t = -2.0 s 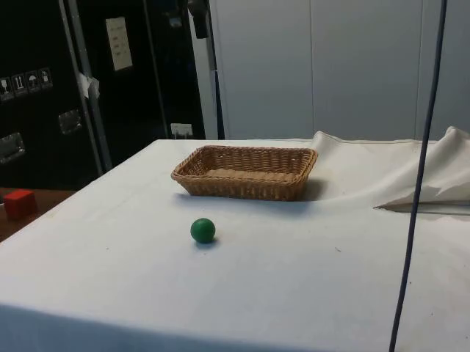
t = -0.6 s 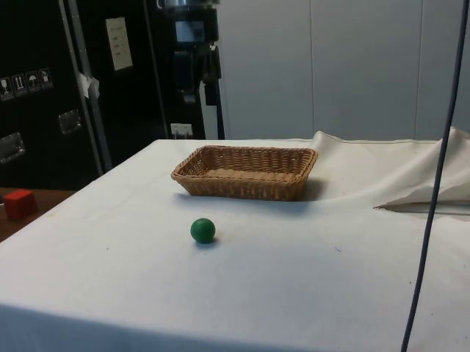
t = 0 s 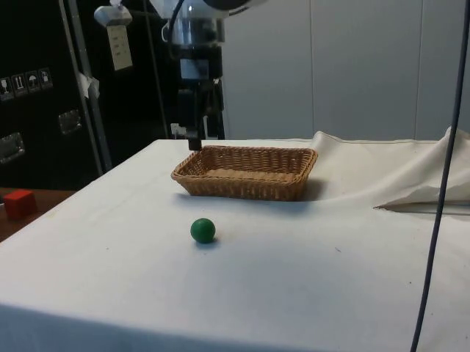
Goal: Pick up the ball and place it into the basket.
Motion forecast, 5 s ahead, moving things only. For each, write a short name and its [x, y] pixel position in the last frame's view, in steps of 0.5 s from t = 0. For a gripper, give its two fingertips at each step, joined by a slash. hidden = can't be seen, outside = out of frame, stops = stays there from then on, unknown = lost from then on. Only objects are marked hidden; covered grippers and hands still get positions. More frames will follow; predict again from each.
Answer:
green ball: [203, 230] [203, 230] [203, 230] [203, 230] [203, 230] [201, 233] [199, 235] [197, 233] [193, 212] [190, 188] [187, 166]
black two-finger gripper: [195, 148]/[214, 136] [195, 179]/[214, 163] [193, 200]/[213, 183] [189, 224]/[210, 205] [188, 238]/[208, 219] [189, 242]/[206, 225] [190, 246]/[204, 231] [189, 245]/[202, 231] [185, 224]/[198, 211] [181, 199]/[195, 188] [177, 175]/[191, 165]

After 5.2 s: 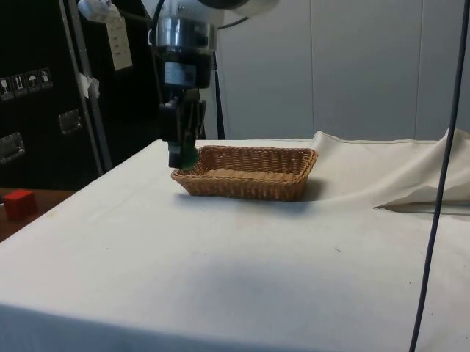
green ball: [185, 157] [184, 136] [190, 124] [201, 118] [210, 115] [220, 111] [230, 114] [237, 130] [243, 144] [247, 154] [250, 165]
black two-finger gripper: [175, 166]/[189, 156] [175, 144]/[189, 136] [182, 132]/[195, 124] [192, 126]/[204, 118] [202, 123]/[214, 115] [212, 119]/[224, 111] [222, 122]/[234, 114] [229, 138]/[240, 129] [235, 152]/[247, 143] [235, 162]/[251, 151] [236, 171]/[256, 160]

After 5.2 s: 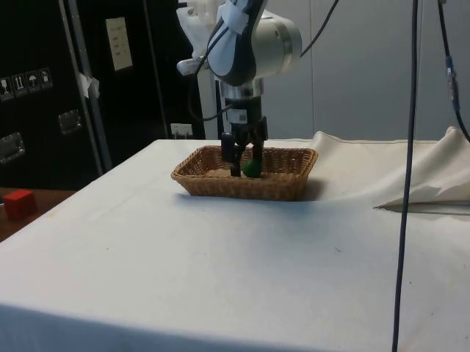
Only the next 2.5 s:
black two-finger gripper: [236, 175]/[258, 163] [230, 158]/[253, 147] [224, 142]/[248, 131] [216, 129]/[238, 120] [206, 122]/[228, 113] [200, 122]/[222, 114]

